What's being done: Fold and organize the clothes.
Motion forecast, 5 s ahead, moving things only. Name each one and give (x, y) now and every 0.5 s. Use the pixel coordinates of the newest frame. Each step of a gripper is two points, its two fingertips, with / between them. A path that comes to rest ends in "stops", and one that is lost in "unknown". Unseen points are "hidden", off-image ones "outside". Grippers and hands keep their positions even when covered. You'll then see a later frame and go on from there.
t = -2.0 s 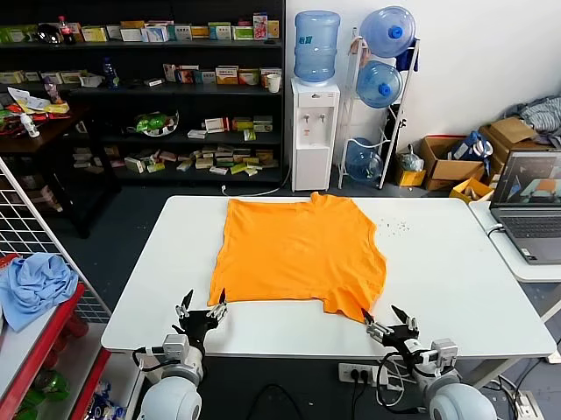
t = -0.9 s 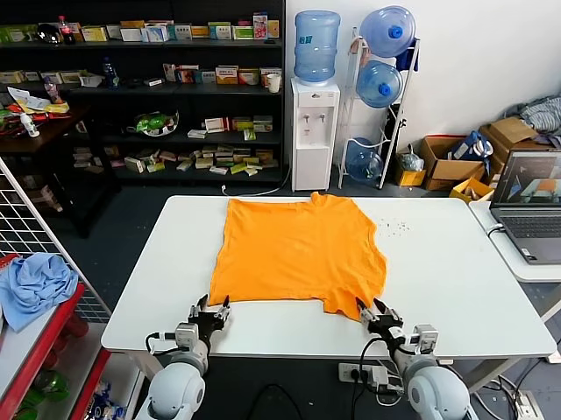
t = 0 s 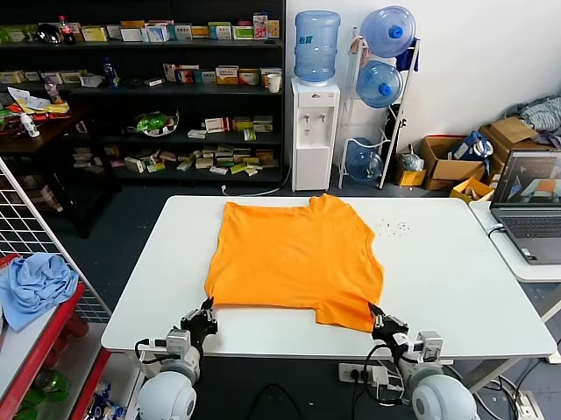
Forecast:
orange T-shirt: (298, 260) (299, 259) (301, 257) (300, 254) (300, 254) (300, 254) (302, 261) (305, 272) (309, 283) stops
robot's left gripper: (210, 297)/(212, 297) (207, 296)/(209, 296) (214, 283)/(216, 284) (219, 271)/(222, 271) (201, 273)/(220, 275) (196, 285)/(226, 287) (201, 287)/(216, 288) (208, 296)/(209, 297) (208, 314)/(210, 315) (199, 308)/(221, 312) (203, 263)/(233, 268)
robot's right gripper: (374, 307)/(372, 307) (385, 303)/(382, 304) (379, 277)/(376, 278) (371, 262)/(366, 263) (387, 270)/(365, 273) (396, 290)/(369, 295) (388, 298)/(377, 300) (394, 307)/(391, 307) (408, 324)/(403, 325) (417, 300)/(393, 307) (412, 247)/(382, 252)

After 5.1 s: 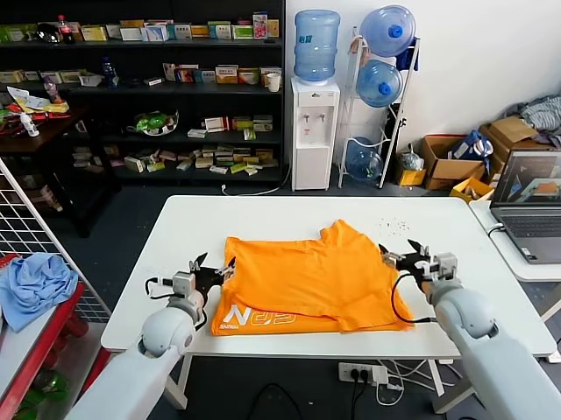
orange T-shirt: (309, 285) (309, 285) (309, 285) (307, 283) (305, 283) (303, 290) (306, 301) (307, 304) (307, 304) (301, 303) (271, 298)
robot's left gripper: (205, 256)/(235, 261) (215, 238)/(242, 241) (221, 238)/(247, 240) (226, 245)/(238, 246) (224, 246)/(225, 246) (218, 256)/(220, 256) (223, 288)/(225, 289) (215, 295)/(232, 298) (209, 302)/(236, 304) (221, 307)/(230, 308) (197, 292)/(199, 292)
robot's right gripper: (409, 241)/(380, 245) (391, 237)/(365, 240) (372, 239)/(351, 242) (362, 242)/(355, 243) (362, 236)/(360, 236) (381, 251)/(379, 252) (394, 289)/(391, 289) (394, 295)/(375, 302) (401, 298)/(370, 309) (398, 299)/(367, 310) (399, 291)/(367, 301)

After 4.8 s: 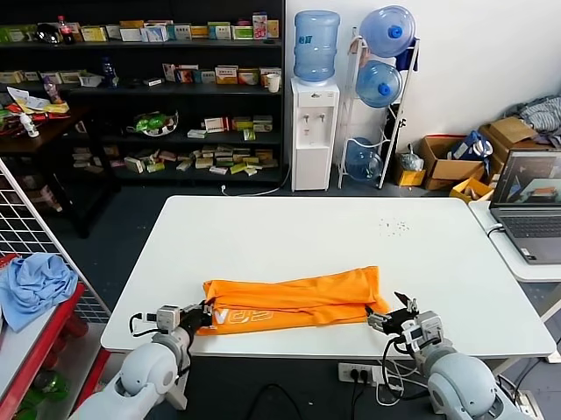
orange T-shirt: (293, 303) (239, 290) (243, 288) (257, 289) (263, 290) (270, 291) (270, 291) (270, 291) (270, 291) (270, 291) (265, 291)
robot's left gripper: (215, 301)/(217, 301) (157, 272)/(160, 272) (179, 266)/(182, 267) (244, 277)/(246, 277) (285, 274)/(288, 274) (286, 270)/(307, 267) (233, 270)/(262, 272) (214, 279)/(240, 283) (217, 287)/(241, 289) (227, 291)/(243, 292) (230, 288)/(232, 289)
robot's right gripper: (397, 296)/(366, 306) (402, 284)/(369, 293) (407, 279)/(374, 288) (408, 279)/(375, 287) (404, 278)/(372, 286) (400, 277)/(369, 284) (395, 277)/(365, 287) (395, 279)/(365, 291) (393, 281)/(363, 293) (390, 281)/(360, 294) (387, 279)/(357, 292)

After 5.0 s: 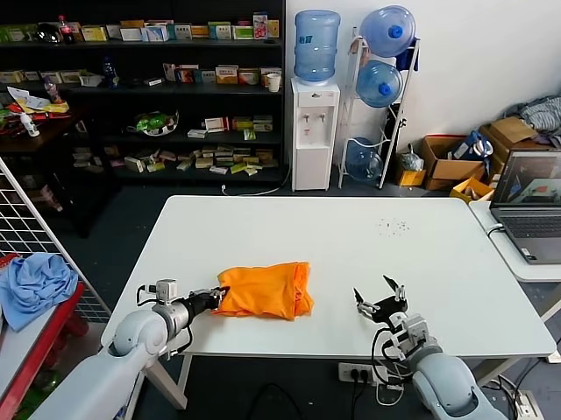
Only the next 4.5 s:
orange T-shirt: (265, 291) (215, 284) (178, 276) (142, 267) (114, 261) (134, 267) (174, 274) (240, 279) (281, 279) (281, 279)
robot's left gripper: (230, 288)/(232, 289) (188, 282)/(190, 282) (112, 259)/(115, 260) (55, 237)/(58, 238) (89, 239)/(91, 240) (140, 253)/(143, 254) (198, 269)/(201, 270) (267, 280)/(269, 280) (312, 265)/(323, 264) (262, 260)/(291, 263)
robot's right gripper: (387, 279)/(357, 292) (380, 276)/(350, 288) (371, 273)/(341, 286) (364, 273)/(334, 286) (367, 279)/(338, 292) (372, 282)/(343, 295) (378, 282)/(348, 295) (390, 280)/(360, 293) (409, 279)/(377, 289) (423, 278)/(390, 285)

